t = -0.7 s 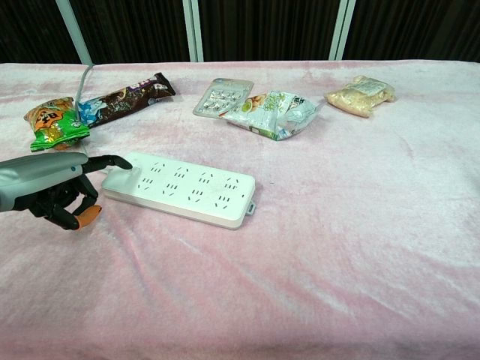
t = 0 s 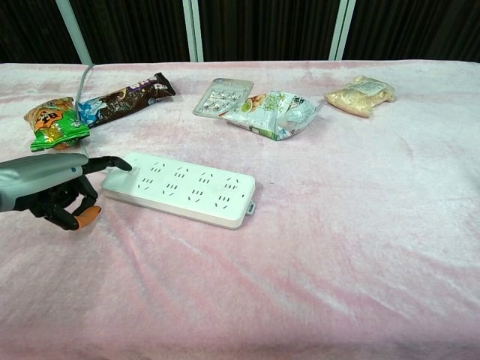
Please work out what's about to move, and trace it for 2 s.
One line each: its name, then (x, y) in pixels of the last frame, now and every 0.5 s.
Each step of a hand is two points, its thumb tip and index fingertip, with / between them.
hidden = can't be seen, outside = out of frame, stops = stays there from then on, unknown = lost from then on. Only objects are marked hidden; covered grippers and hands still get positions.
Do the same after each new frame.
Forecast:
robot hand: (101, 208)/(131, 169) (103, 210)/(134, 170) (105, 212)/(136, 172) (91, 188)/(119, 137) (67, 146)/(90, 79)

